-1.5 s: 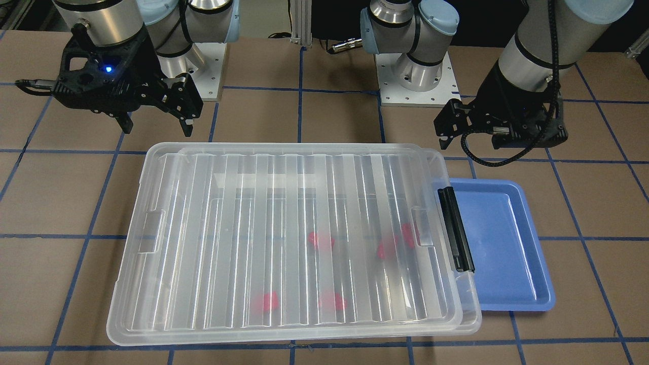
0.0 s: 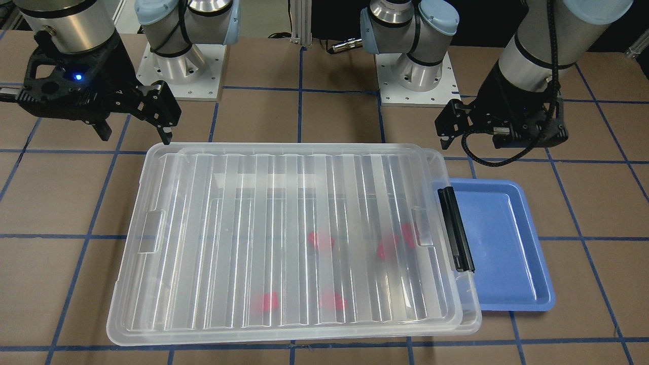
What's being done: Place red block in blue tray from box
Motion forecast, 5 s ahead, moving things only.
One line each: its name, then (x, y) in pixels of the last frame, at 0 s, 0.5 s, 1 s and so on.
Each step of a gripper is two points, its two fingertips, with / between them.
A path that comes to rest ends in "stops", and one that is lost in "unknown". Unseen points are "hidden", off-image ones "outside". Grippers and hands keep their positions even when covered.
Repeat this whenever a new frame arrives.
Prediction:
clear plastic box lid: (287, 239) (287, 239) (287, 239) (279, 239) (267, 239) (231, 237) (196, 236) (170, 234) (160, 233) stops
robot's left gripper: (492, 145)/(445, 145) (492, 145)/(445, 145) (492, 145)/(445, 145) (490, 145)/(443, 146) (489, 147)/(442, 147) (488, 148)/(442, 149) (484, 164)/(438, 164) (454, 192)/(409, 186) (435, 209)/(393, 196) (422, 219)/(384, 203) (416, 231)/(380, 216)
robot's right gripper: (167, 141)/(111, 137) (160, 167)/(104, 165) (142, 214)/(88, 216) (139, 233)/(88, 238) (123, 237)/(74, 243) (85, 236)/(33, 243) (46, 232)/outside (18, 226)/outside (9, 224)/outside outside outside

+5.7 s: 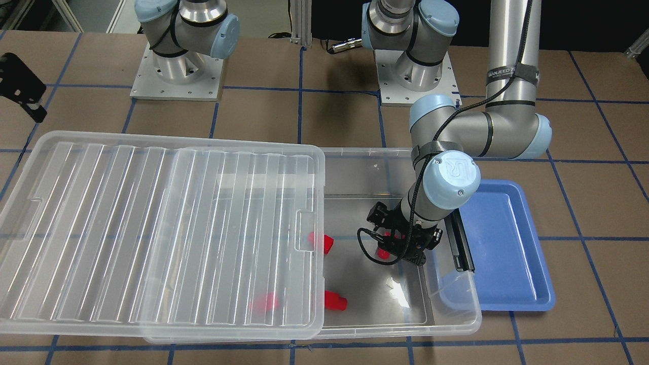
red block: (386, 245) (388, 245) (389, 245) (395, 241) (407, 232) (453, 229) (506, 227) (521, 231) (512, 239) (505, 246) (503, 246)
robot's left gripper: (410, 243)/(377, 227) (407, 249)/(375, 234) (401, 249)/(377, 236) (396, 247)/(386, 242) (414, 231)/(402, 226) (478, 209)/(464, 206) (534, 214)/(522, 212) (514, 230)/(503, 229) (504, 239)/(493, 237) stops
robot's right gripper: (40, 119)/outside (118, 120)/(61, 115) (130, 121)/(74, 116) (130, 121)/(74, 116) (130, 122)/(74, 116) (130, 122)/(74, 117) (129, 123)/(73, 117) (122, 126)/(65, 120) (41, 139)/outside outside outside

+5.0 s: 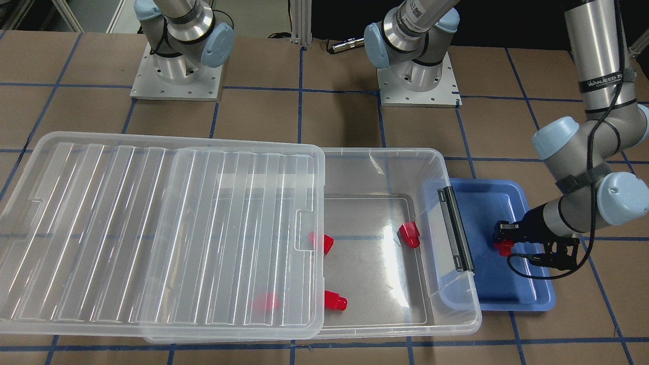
clear plastic box lid: (160, 233) (166, 234) (173, 234) (209, 236) (245, 238) (280, 239) stops
robot's left gripper: (505, 240)/(495, 239) (503, 240)/(493, 239) (516, 241)/(488, 237) (537, 234)/(500, 229) (560, 202)/(517, 199) (525, 173)/(478, 175) (481, 161)/(435, 160) (473, 157)/(428, 156) (472, 155)/(427, 154) (474, 153)/(428, 152) (479, 146)/(432, 145)
robot's right gripper: outside outside (13, 222)/outside (46, 229)/outside (89, 234)/(40, 237) (137, 237)/(88, 238) (139, 237)/(88, 238) (151, 182)/(93, 182) (175, 137)/(120, 137) stops

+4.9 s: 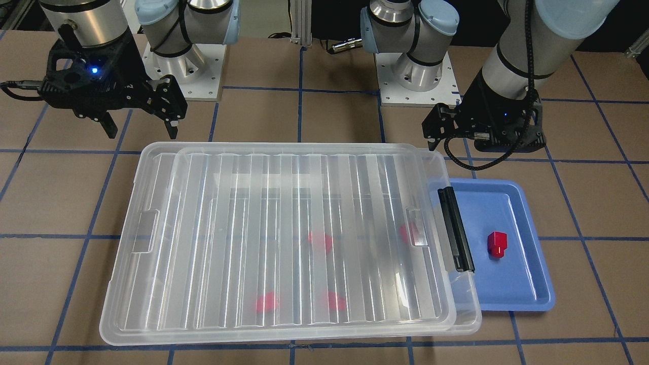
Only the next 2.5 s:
robot's left gripper: (478, 148)/(432, 147) (479, 143)/(433, 143) (478, 140)/(432, 140) (484, 137)/(437, 137) stops

